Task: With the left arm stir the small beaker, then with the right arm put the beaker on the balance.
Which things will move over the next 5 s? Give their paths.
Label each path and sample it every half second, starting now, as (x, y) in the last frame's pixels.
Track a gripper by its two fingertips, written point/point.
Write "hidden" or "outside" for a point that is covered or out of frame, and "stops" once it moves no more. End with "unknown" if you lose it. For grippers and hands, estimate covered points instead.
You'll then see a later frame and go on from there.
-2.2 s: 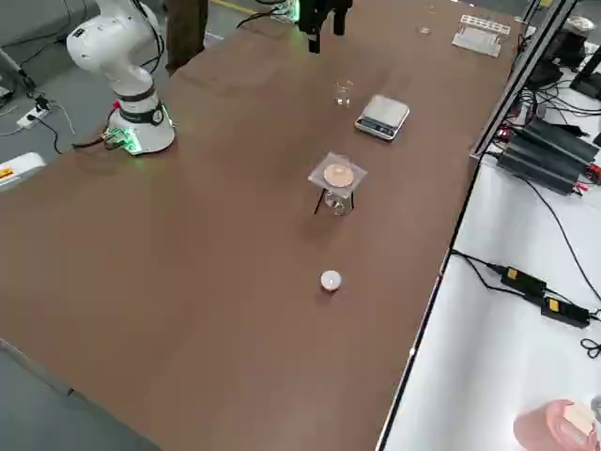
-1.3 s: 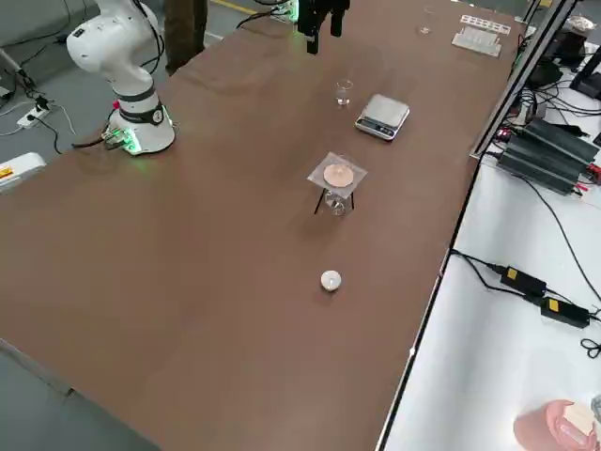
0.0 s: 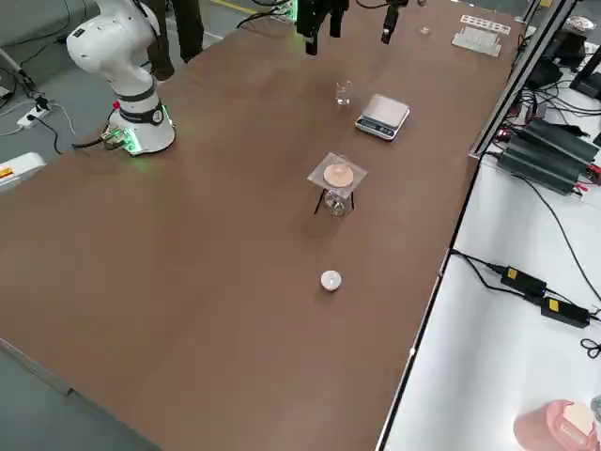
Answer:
glass stirring rod: (383, 52) (377, 55) (371, 59) (363, 66) (354, 73) (349, 77) stops
right gripper: (386, 43)/(383, 41) (381, 46)/(378, 44) (376, 50)/(373, 48) (368, 57)/(365, 55) (360, 64)/(357, 62) (355, 69)/(352, 67) stops

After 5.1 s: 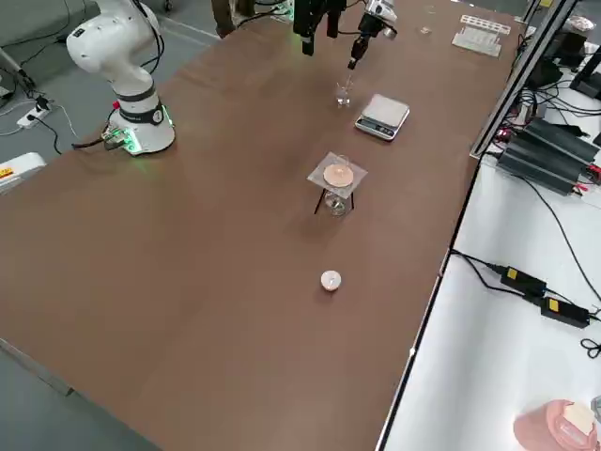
right gripper: (352, 70)/(349, 68) (354, 67)/(351, 66) (356, 65)/(353, 63) (357, 62)/(354, 60) (358, 58)/(355, 56) (355, 61)/(352, 59) (353, 63)/(350, 61) stops

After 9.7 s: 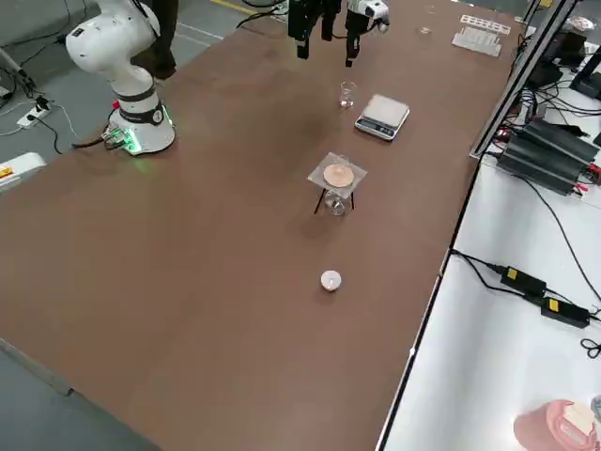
glass stirring rod: (347, 75) (348, 71) (348, 67) (348, 65) hidden hidden hidden (430, 10) stops
left gripper: (303, 58)/(327, 40) (303, 58)/(327, 40) (303, 58)/(327, 40) (304, 58)/(327, 40) (306, 56)/(328, 38) (308, 55)/(329, 37) (320, 55)/(333, 38) (335, 56)/(338, 40) (348, 63)/(350, 49) (360, 69)/(362, 57) (373, 75)/(375, 65)

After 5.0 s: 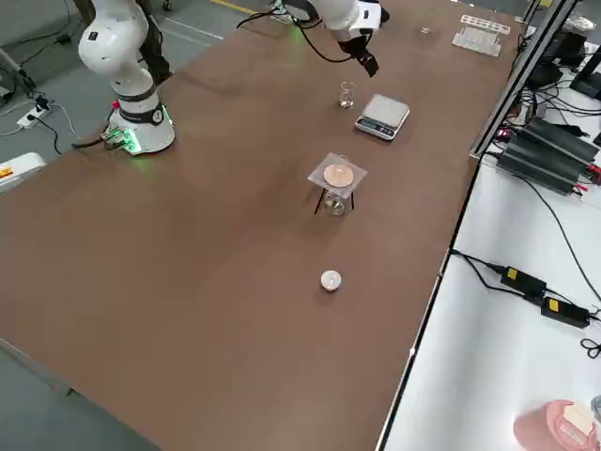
left gripper: (373, 75)/(375, 65) (369, 74)/(367, 66) (363, 78)/(359, 70) (356, 83)/(351, 74) (351, 88)/(344, 78) (348, 97)/(340, 83) (346, 105)/(337, 87) (345, 109)/(335, 89) (346, 105)/(335, 86) stops

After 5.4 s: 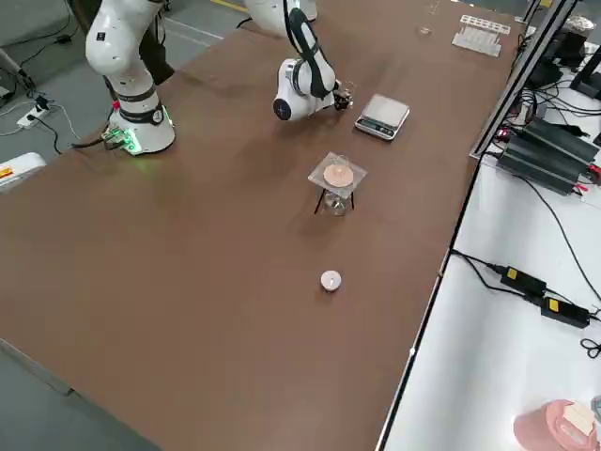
small glass beaker: (347, 94) (347, 92) (346, 91) (345, 89) (345, 88) (345, 88) (346, 88) (348, 87) (358, 85) (368, 83) (376, 81)
left gripper: (349, 104)/(337, 87) (350, 103)/(337, 87) (350, 102)/(338, 86) (350, 101)/(338, 85) (352, 99)/(339, 83) (352, 98)/(340, 83) (352, 98)/(341, 85) (354, 96)/(344, 86) (363, 93)/(353, 83) (372, 91)/(362, 80) (379, 88)/(369, 78)

